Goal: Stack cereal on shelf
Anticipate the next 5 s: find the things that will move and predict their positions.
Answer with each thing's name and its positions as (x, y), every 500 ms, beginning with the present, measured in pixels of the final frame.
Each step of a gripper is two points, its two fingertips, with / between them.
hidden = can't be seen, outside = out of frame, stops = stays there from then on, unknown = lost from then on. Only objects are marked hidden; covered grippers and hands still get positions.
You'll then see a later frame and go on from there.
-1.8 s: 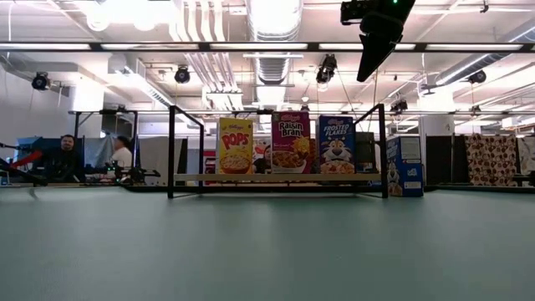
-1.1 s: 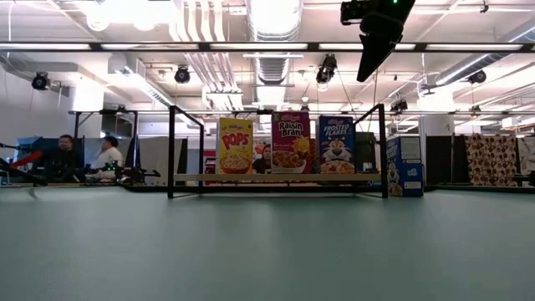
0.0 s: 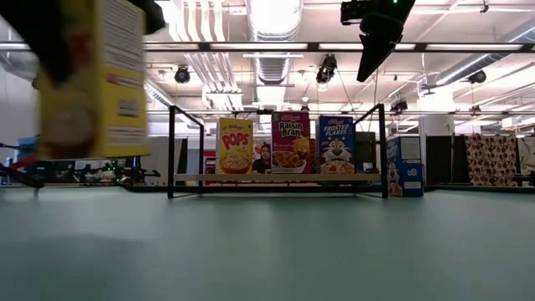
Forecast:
yellow Pops cereal box: (92, 77) (187, 95) (220, 110) (224, 122) (225, 135) (225, 136) (225, 137) (225, 138) stops
robot's left gripper: (96, 86)/(64, 79) (195, 100)/(182, 99) (221, 115)/(216, 114) (221, 125)/(217, 125) (222, 137)/(219, 137) (221, 138)/(218, 138) (220, 138)/(218, 138) (221, 138)/(220, 138) (221, 140)/(219, 140) (227, 144)/(225, 145) (234, 135)/(232, 135)

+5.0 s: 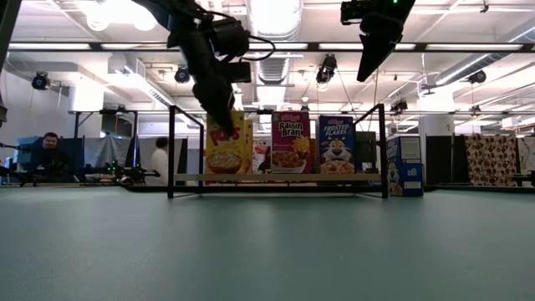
yellow Pops cereal box: (225, 142) (233, 141) (240, 141) (243, 140) (242, 140) (239, 141) (233, 141) stops
robot's left gripper: (234, 135)/(232, 135) (241, 122)/(240, 121) (239, 116)/(238, 114) (232, 120)/(231, 119) (230, 121)/(229, 120) (230, 121)/(229, 120) (219, 122)/(217, 122) (222, 120)/(220, 121) (220, 121)/(219, 121) (219, 121)/(219, 121) (220, 103)/(222, 102)

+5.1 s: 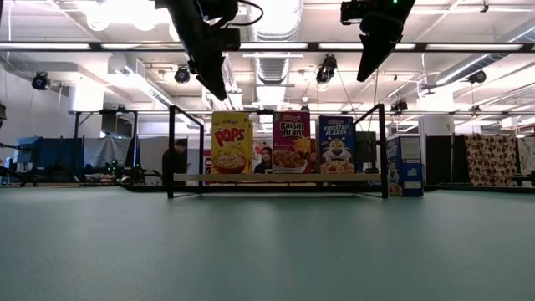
robot's left gripper: (221, 101)/(223, 99) (249, 83)/(251, 78) (269, 65)/(270, 53) (253, 63)/(253, 50) (252, 62)/(250, 50) (251, 64)/(250, 53) (251, 67)/(250, 56) (248, 76)/(247, 65) (247, 77)/(247, 66) stops
robot's right gripper: (360, 81)/(362, 81) (360, 81)/(362, 81) (344, 74)/(347, 75) (306, 45)/(317, 52) (298, 35)/(310, 44) (303, 45)/(316, 52) (377, 81)/(395, 80) (397, 104)/(417, 103) (391, 134)/(412, 136) (382, 128)/(401, 132) (386, 133)/(405, 135)

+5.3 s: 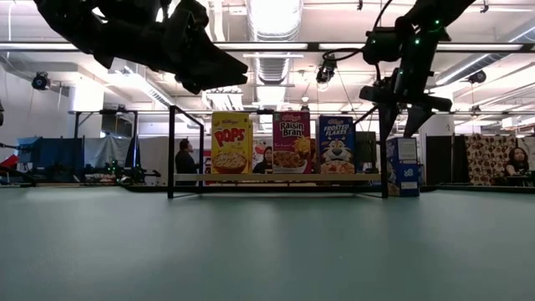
blue Frosted Flakes cereal box: (402, 166) (402, 166) (402, 166) (400, 167) (400, 167) (400, 163) (405, 143) (428, 125) (393, 112) (337, 102) (326, 108)
robot's right gripper: (387, 139)/(406, 141) (383, 135)/(402, 137) (387, 135)/(406, 136) (387, 142)/(408, 143) (390, 144)/(407, 144) (393, 143)/(405, 143) (395, 117)/(407, 117) (414, 98)/(426, 103) (389, 80)/(394, 91) (346, 71)/(347, 80) (335, 77)/(334, 83)

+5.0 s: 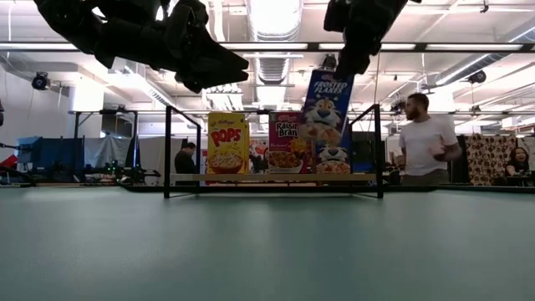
blue Frosted Flakes cereal box: (326, 108) (336, 124) (337, 139) stops
robot's left gripper: (247, 77)/(247, 66) (247, 77)/(247, 66) (247, 77)/(247, 66) (248, 77)/(247, 66) (248, 75)/(247, 64) (249, 78)/(248, 68) (200, 63)/(202, 54) (157, 64)/(156, 51) (148, 95)/(146, 82) stops
robot's right gripper: (335, 77)/(334, 83) (344, 99)/(341, 102) (343, 112)/(340, 114) (342, 116)/(339, 116) (337, 107)/(335, 108) (351, 94)/(349, 99) (369, 81)/(368, 88) (381, 86)/(379, 100) (387, 112)/(385, 127) (394, 123)/(391, 138) (394, 125)/(391, 140)

